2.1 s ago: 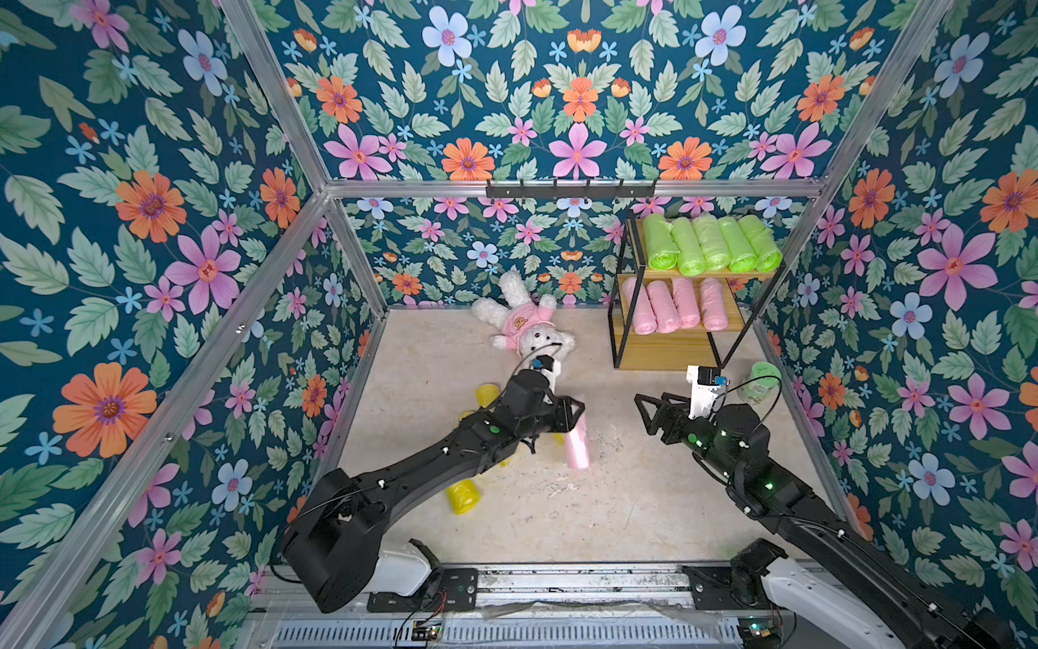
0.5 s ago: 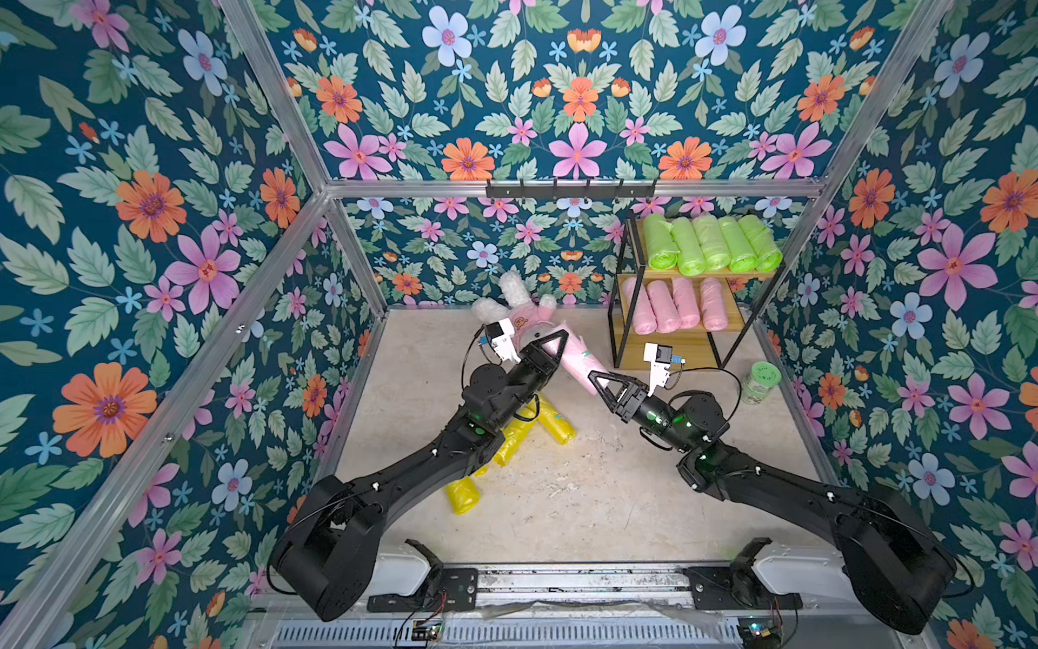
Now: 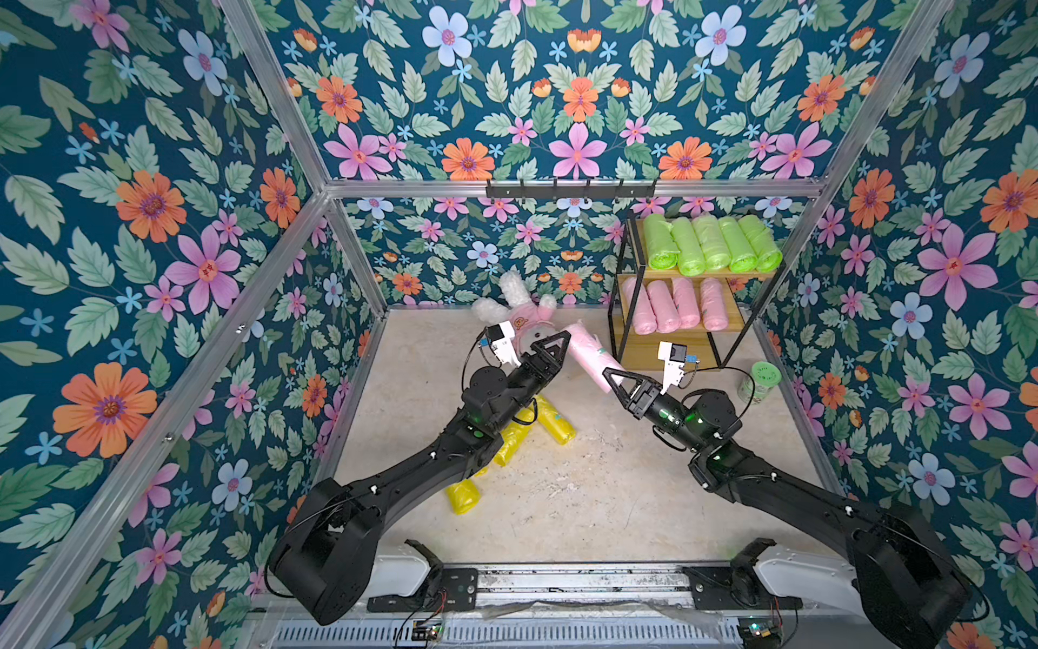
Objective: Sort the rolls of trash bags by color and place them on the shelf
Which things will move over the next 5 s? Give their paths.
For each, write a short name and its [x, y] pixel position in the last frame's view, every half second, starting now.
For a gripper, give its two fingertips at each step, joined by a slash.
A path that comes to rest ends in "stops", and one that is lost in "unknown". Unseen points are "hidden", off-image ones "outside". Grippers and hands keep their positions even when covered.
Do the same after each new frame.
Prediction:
pink trash bag roll: [592, 357] [644, 349] [706, 349] [732, 332] [749, 317] [743, 312] stops
left gripper: [569, 333]/[561, 360] [561, 337]/[555, 367] [566, 347]/[560, 378] [579, 354]/[568, 384] [589, 360]/[575, 390] [593, 360]/[577, 391] stops
right gripper: [605, 370]/[616, 393] [655, 359]/[663, 383] [712, 357]/[715, 383] [734, 339]/[732, 365] [748, 322]/[742, 347] [743, 316]/[736, 339] [735, 317]/[728, 339] stops

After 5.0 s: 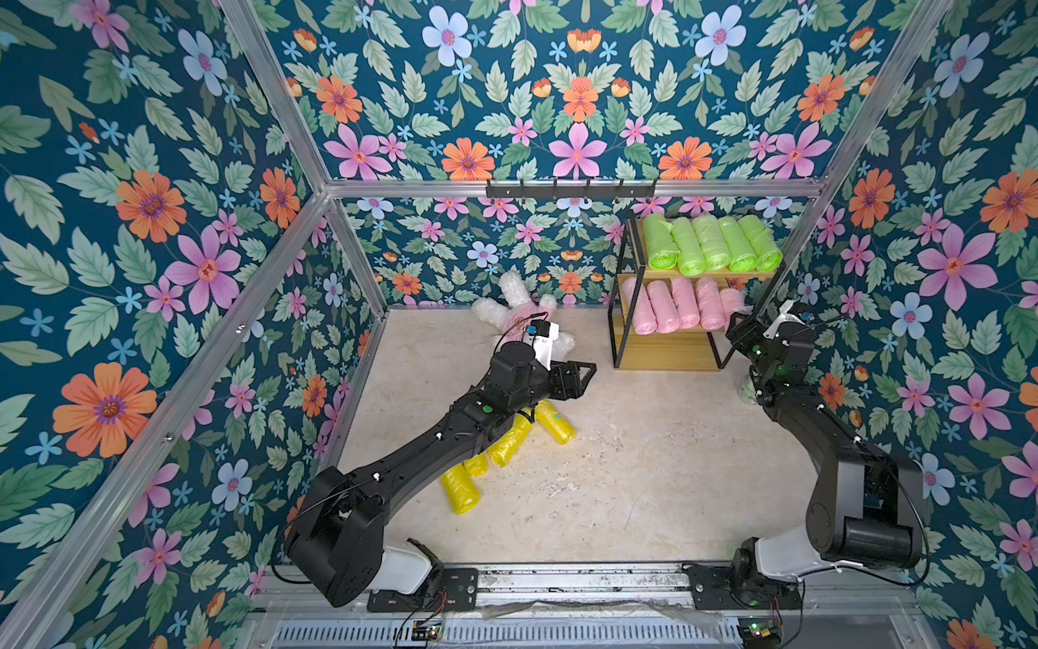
left gripper: [597, 365]/[581, 394] [597, 365]/[581, 396] [597, 366]/[581, 396] [597, 367]/[581, 397] [593, 373]/[578, 403] [554, 394]/[548, 421] [555, 401]/[540, 420] [569, 403]/[545, 412] [572, 405]/[547, 408] [567, 402]/[546, 403] [559, 381]/[544, 395]
right gripper: [735, 313]/[727, 336] [746, 320]/[736, 344] [746, 333]/[738, 356] [742, 324]/[735, 347] [742, 319]/[735, 343] [710, 341]/[707, 368] [673, 369]/[676, 396] [658, 385]/[662, 411] [654, 389]/[660, 416] [634, 397]/[644, 426] [594, 405]/[610, 437]

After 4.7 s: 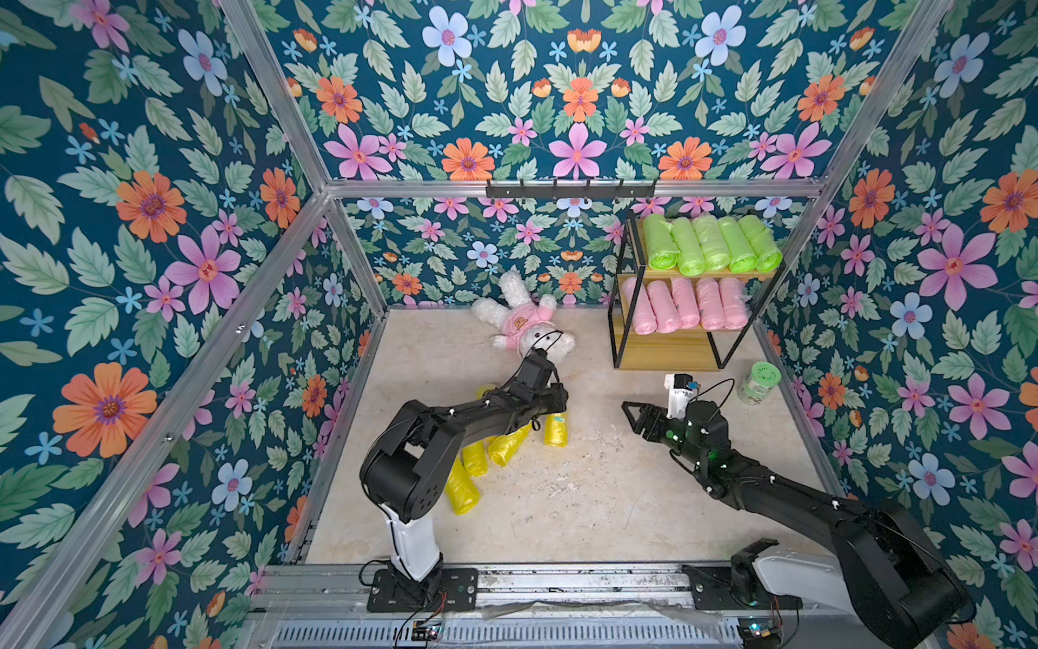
yellow trash bag roll: [555, 419] [555, 399] [555, 395] [569, 395] [610, 392] [648, 376] [643, 355] [636, 348] stops
left gripper: [566, 399]/[545, 401] [555, 368]/[543, 391] [550, 362]/[541, 387] [545, 359]/[539, 386] [537, 356]/[535, 385] [533, 358]/[532, 386] [535, 362]/[534, 390] stops
right gripper: [623, 402]/[634, 432] [574, 407]/[594, 441] [556, 401]/[574, 431] [568, 404]/[584, 429] [609, 402]/[621, 428] [641, 385]/[645, 410] [636, 365]/[636, 389] [630, 357]/[628, 380] [627, 353]/[623, 374] stops

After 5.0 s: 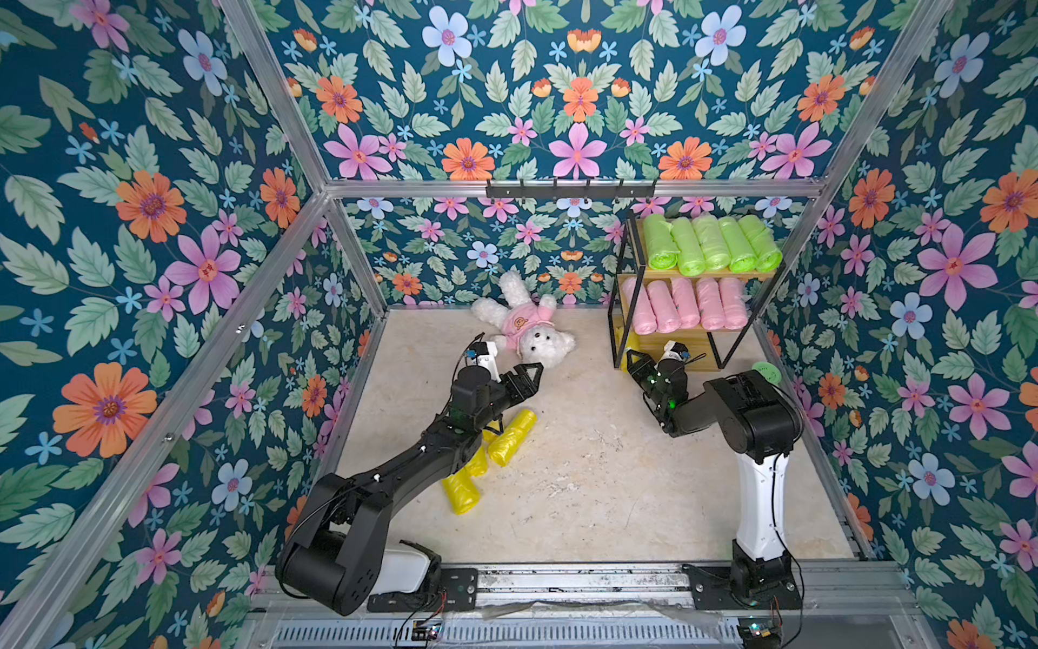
yellow trash bag roll: [513, 436] [513, 436] [513, 436] [513, 436] [513, 436] [513, 436] [513, 436] [513, 437] [513, 438] [521, 427] [542, 399]
left gripper: [542, 363]/[537, 391] [542, 369]/[537, 395] [539, 378]/[533, 404] [535, 388]/[529, 414] [525, 398]/[521, 423] [530, 404]/[526, 429] [540, 410]/[532, 433] [547, 417]/[530, 429] [542, 425]/[517, 422] [539, 406]/[514, 404] [547, 363]/[537, 389]
right gripper: [628, 349]/[628, 373] [628, 350]/[630, 374] [632, 352]/[633, 375] [636, 354]/[636, 377] [639, 355]/[639, 378] [643, 360]/[643, 382] [648, 367]/[649, 391] [638, 389]/[644, 417] [616, 412]/[631, 443] [590, 425]/[611, 458] [561, 419]/[584, 454]

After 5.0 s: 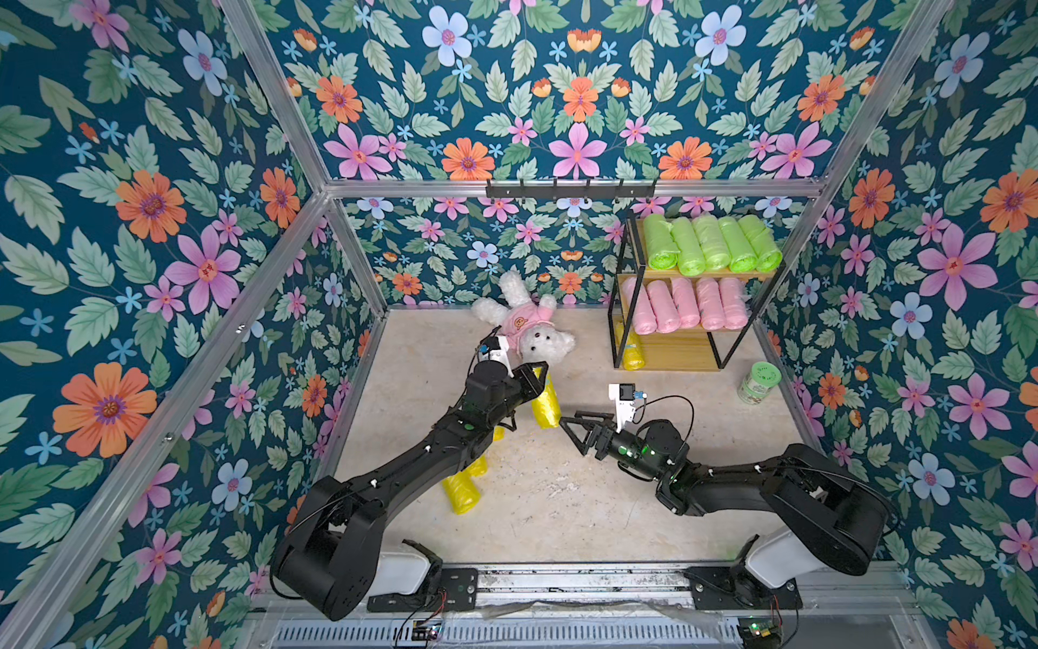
yellow trash bag roll: [542, 399] [550, 392] [555, 389] [564, 391] [603, 391] [650, 398] [681, 393] [673, 372] [662, 355] [657, 349] [655, 348]
right gripper: [561, 419]/[584, 454] [555, 407]/[575, 439] [553, 399]/[569, 425] [563, 404]/[577, 430] [602, 402]/[615, 430] [645, 405]/[654, 432] [675, 399]/[680, 423] [668, 378]/[671, 400] [657, 362]/[659, 383] [652, 352]/[654, 372] [651, 350]/[652, 370]

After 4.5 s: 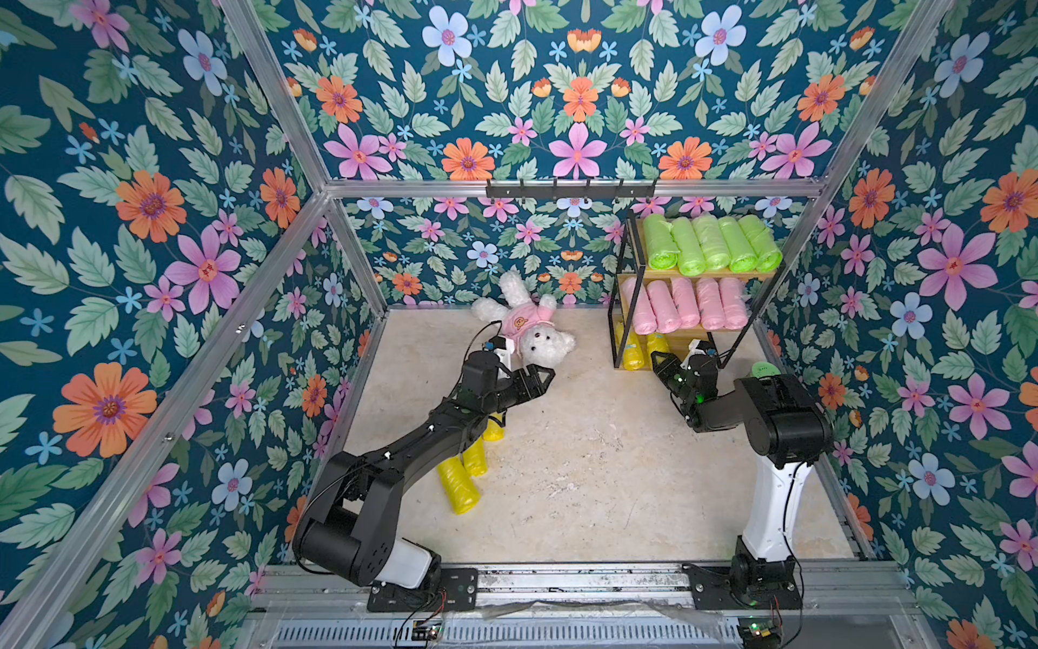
yellow trash bag roll: [490, 412] [490, 412] [490, 412] [490, 412] [490, 412] [490, 412] [490, 412] [490, 412] [490, 412] [509, 396] [521, 389]
left gripper: [555, 370]/[543, 394] [555, 371]/[543, 395] [555, 371]/[542, 396] [554, 373]/[541, 398] [538, 381]/[531, 406] [513, 391]/[511, 414] [511, 396]/[493, 411] [510, 399]/[487, 406] [506, 401]/[483, 401] [517, 372]/[509, 394] [524, 360]/[516, 388]
right gripper: [652, 352]/[654, 372] [651, 350]/[652, 370] [649, 347]/[651, 368] [651, 345]/[652, 367] [657, 348]/[657, 371] [664, 360]/[664, 383] [668, 373]/[668, 399] [662, 378]/[664, 405] [655, 381]/[659, 410] [590, 402]/[608, 440] [530, 404]/[553, 438]

